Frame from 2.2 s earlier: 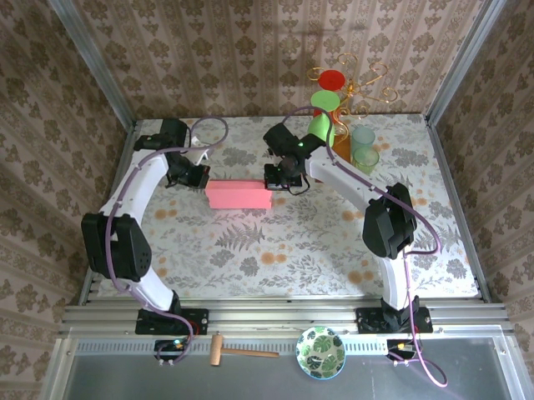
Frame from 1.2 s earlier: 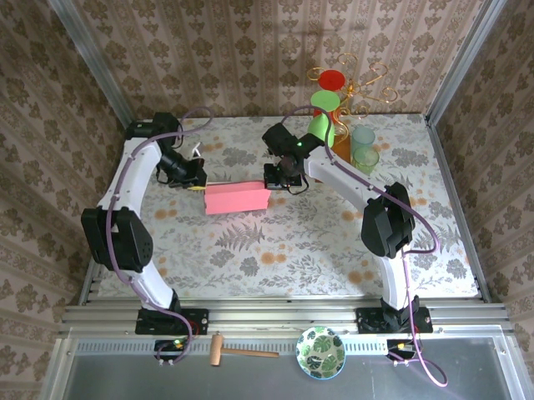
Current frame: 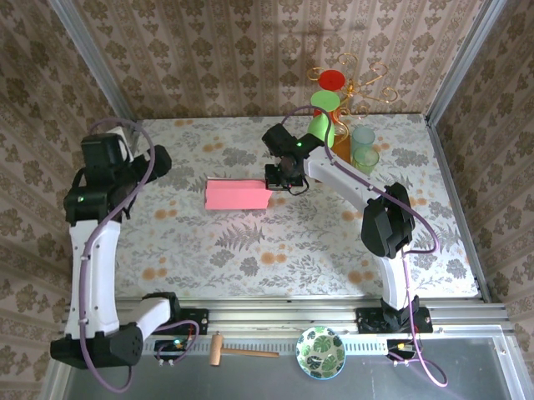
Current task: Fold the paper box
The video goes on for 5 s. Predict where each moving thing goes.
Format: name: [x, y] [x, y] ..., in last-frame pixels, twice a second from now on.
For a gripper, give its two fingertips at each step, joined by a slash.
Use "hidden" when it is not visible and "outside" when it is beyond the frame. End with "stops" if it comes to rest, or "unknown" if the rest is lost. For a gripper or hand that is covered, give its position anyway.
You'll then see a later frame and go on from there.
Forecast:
robot's left gripper: [130, 170]/[162, 156] [167, 170]/[193, 165] [184, 173]/[195, 173] [191, 167]/[206, 167] [189, 188]/[196, 169] [203, 187]/[206, 166] [210, 191]/[211, 175] [208, 190]/[209, 182] stops
robot's right gripper: [275, 189]/[275, 189] [275, 189]/[275, 189] [276, 190]/[276, 190] [276, 189]/[276, 189] [274, 189]/[274, 189] [274, 189]/[274, 189] [274, 189]/[274, 189] [272, 189]/[272, 189] [269, 190]/[272, 190] [262, 185]/[272, 189] [265, 174]/[272, 183]

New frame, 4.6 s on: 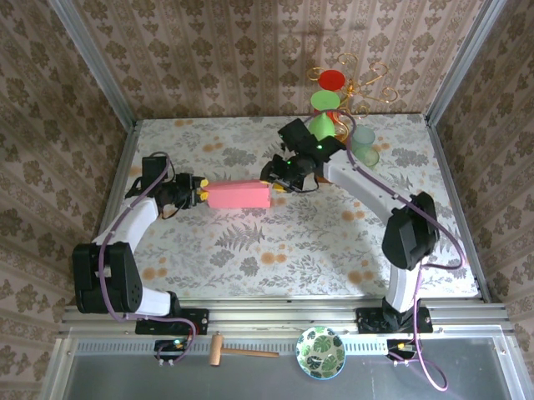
pink paper box: [239, 194] [239, 193] [238, 192] [239, 188] [241, 183] [241, 183] [242, 185] [242, 187] [245, 201] [245, 206] [245, 206]
robot's left gripper: [207, 191]/[207, 185] [207, 191]/[207, 184] [207, 190]/[207, 183] [199, 191]/[200, 180] [202, 181]/[202, 164] [210, 174]/[211, 162] [212, 172]/[213, 168] [211, 174]/[212, 171] [205, 205]/[207, 194] [135, 183]/[159, 162] [147, 234]/[175, 224]
robot's right gripper: [264, 181]/[274, 187] [265, 177]/[272, 185] [266, 184]/[269, 188] [267, 184]/[269, 187] [268, 184]/[269, 186] [268, 184]/[270, 186] [269, 183]/[270, 185] [269, 184]/[271, 187] [278, 204]/[285, 209] [321, 175]/[353, 182] [362, 208]/[393, 207]

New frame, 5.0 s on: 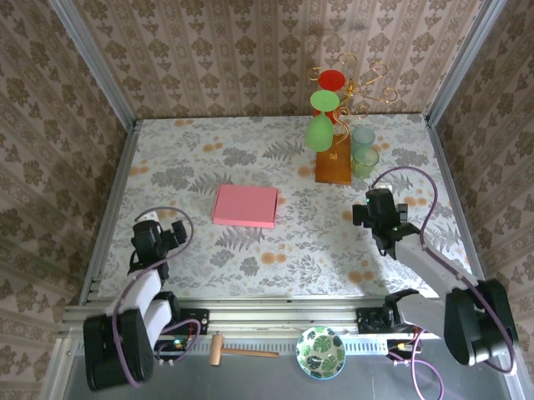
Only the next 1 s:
robot's left gripper: [147, 234]/[175, 224] [160, 199]/[187, 197] [160, 189]/[188, 188]
robot's right gripper: [362, 208]/[393, 208] [354, 188]/[382, 186] [354, 186]/[383, 185]

